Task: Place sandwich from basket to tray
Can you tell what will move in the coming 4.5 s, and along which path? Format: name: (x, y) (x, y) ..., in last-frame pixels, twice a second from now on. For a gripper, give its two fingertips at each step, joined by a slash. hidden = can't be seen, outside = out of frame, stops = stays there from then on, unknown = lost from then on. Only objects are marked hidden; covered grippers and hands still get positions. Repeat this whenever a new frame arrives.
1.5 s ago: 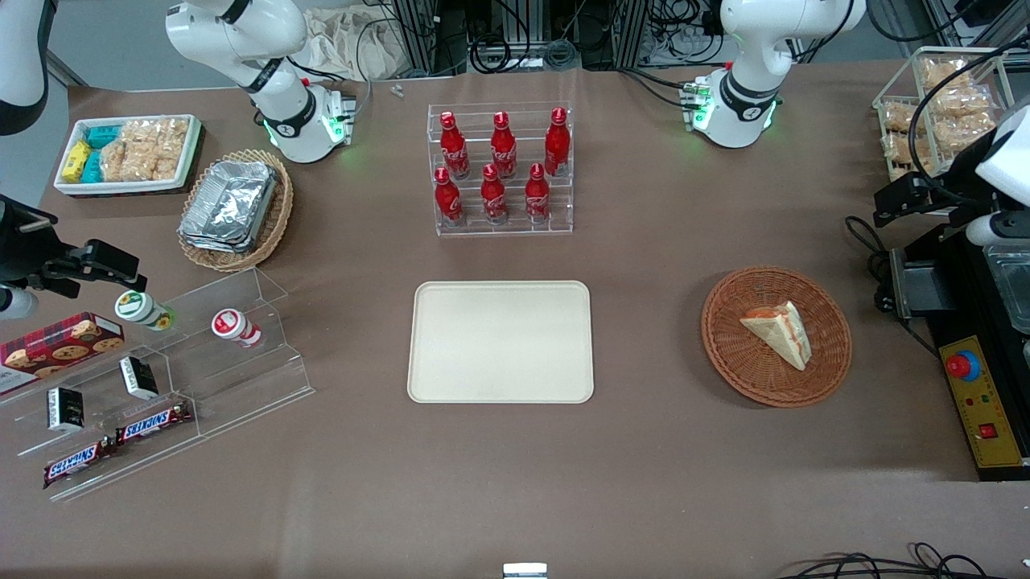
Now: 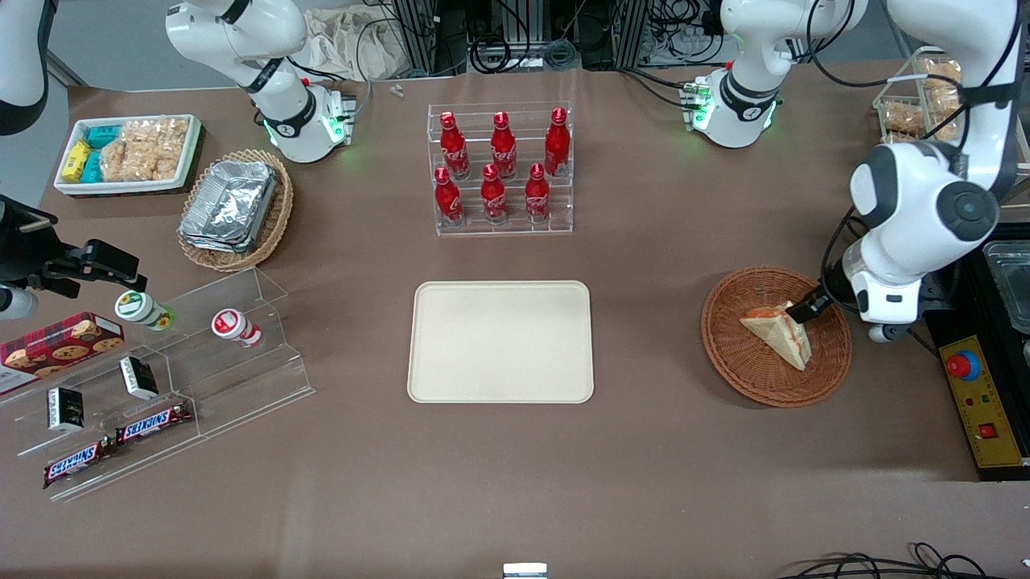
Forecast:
triangular sandwich: (781, 333) (781, 333) (782, 329) (778, 302) (639, 311) (580, 333) (573, 339) stops
gripper: (799, 320)/(827, 291) (781, 335)/(805, 302) (782, 335)/(794, 318) (780, 288)/(789, 284) (630, 286)/(640, 286) (576, 313)/(584, 314) (559, 333)/(588, 330) (595, 340)/(644, 328) (672, 326)/(728, 318) (801, 271)/(865, 269)

